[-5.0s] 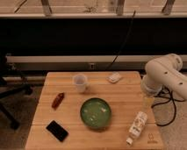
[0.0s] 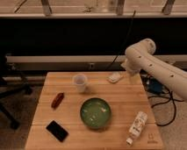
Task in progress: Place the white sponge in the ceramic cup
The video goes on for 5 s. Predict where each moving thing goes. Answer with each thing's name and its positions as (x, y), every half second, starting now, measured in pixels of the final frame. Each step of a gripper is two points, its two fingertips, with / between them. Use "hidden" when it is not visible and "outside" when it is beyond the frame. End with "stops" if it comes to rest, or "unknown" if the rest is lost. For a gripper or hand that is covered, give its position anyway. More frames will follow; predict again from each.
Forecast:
robot's right gripper: (130, 86)/(121, 69) (129, 85)/(119, 69) (127, 84)/(117, 68) (126, 83)/(116, 68) (124, 83)/(114, 69) (124, 83)/(113, 69) (123, 84)/(112, 70) (122, 84)/(112, 71) (122, 85)/(111, 72) (121, 85)/(110, 72) (120, 86)/(110, 73)

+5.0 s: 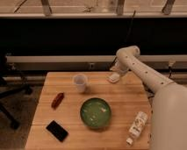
white sponge: (115, 78) (114, 77) (113, 76) (113, 75) (112, 74) (112, 74) (111, 73) (110, 72) (110, 71) (109, 70) (109, 69)
robot's right gripper: (120, 86)/(110, 73) (120, 86)/(110, 74) (120, 87)/(109, 75) (119, 86)/(108, 75) (118, 86)/(107, 75) (115, 84)/(108, 78) (112, 79)/(111, 78) (112, 76)/(111, 76) (111, 75)/(111, 74) (110, 75)/(109, 74) (108, 75)/(107, 74)

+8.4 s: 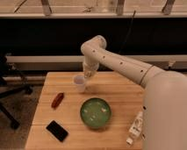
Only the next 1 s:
white sponge: (89, 74) (83, 78) (81, 79)
robot's right gripper: (88, 78)/(87, 78) (89, 81)/(79, 80) (91, 81)/(72, 80)

